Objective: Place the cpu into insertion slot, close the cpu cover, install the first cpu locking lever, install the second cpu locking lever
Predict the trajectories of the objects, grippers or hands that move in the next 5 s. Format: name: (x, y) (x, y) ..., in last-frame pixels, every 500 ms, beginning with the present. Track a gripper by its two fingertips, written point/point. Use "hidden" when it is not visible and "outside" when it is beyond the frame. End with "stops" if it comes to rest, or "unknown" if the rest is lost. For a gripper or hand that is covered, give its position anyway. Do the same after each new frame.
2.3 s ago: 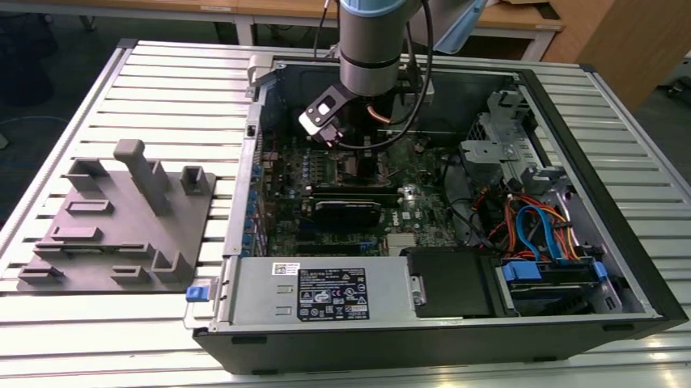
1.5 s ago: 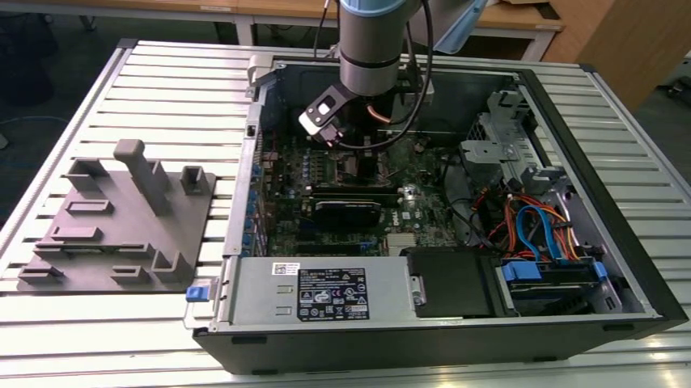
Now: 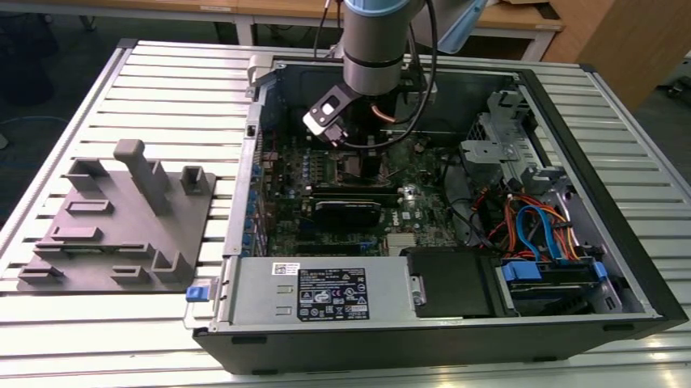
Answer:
gripper: (365, 188)/(362, 162) (365, 187)/(362, 162) (365, 187)/(362, 161) (366, 184)/(362, 159) (366, 182)/(363, 156) (366, 179)/(363, 153) (366, 175)/(364, 158) (365, 171)/(364, 162) stops

